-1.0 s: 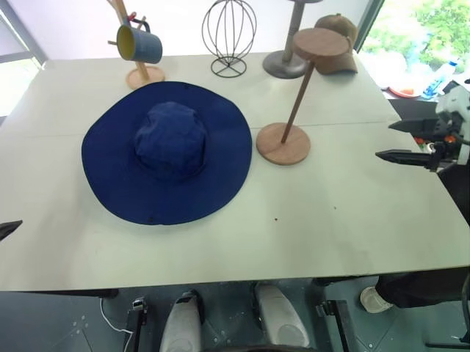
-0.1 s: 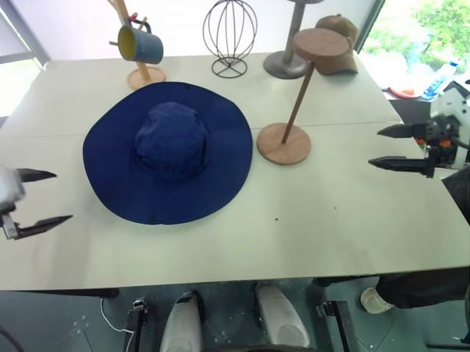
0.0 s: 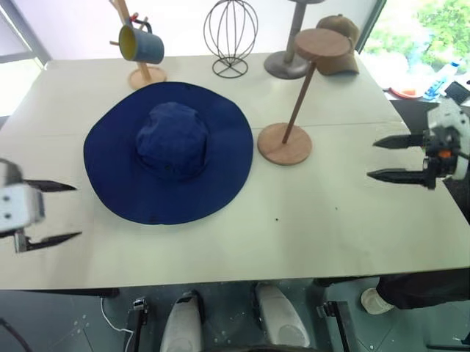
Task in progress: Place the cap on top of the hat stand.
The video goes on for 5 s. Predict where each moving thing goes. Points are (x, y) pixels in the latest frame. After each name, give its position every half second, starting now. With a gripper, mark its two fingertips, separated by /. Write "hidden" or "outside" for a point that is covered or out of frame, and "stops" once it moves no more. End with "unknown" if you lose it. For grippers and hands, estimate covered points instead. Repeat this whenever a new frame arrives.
navy blue wide-brim hat: (167, 151) (173, 150) (188, 148) (198, 145) (196, 117) (206, 69) (225, 39) (284, 31) (337, 27) (353, 51) (332, 93)
left gripper: (77, 188)/(82, 232) (131, 194)/(123, 232) (156, 167)/(150, 202) (164, 169)/(162, 178) (156, 133)/(156, 138) (153, 56)/(154, 62) (166, 18)/(167, 23) outside outside (295, 26)/(295, 32) (273, 92)/(271, 98)
right gripper: (372, 144)/(366, 174) (351, 158)/(353, 196) (354, 156)/(352, 194) (358, 152)/(352, 189) (365, 143)/(357, 181) (370, 139)/(360, 176) (382, 136)/(369, 172) (411, 122)/(393, 159) (438, 109)/(416, 145) outside outside

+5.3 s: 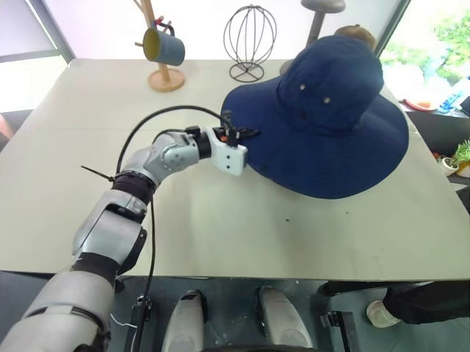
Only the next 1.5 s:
left gripper: (260, 132)/(257, 137) (233, 133)/(232, 148) (199, 127)/(202, 153) (166, 122)/(172, 158)

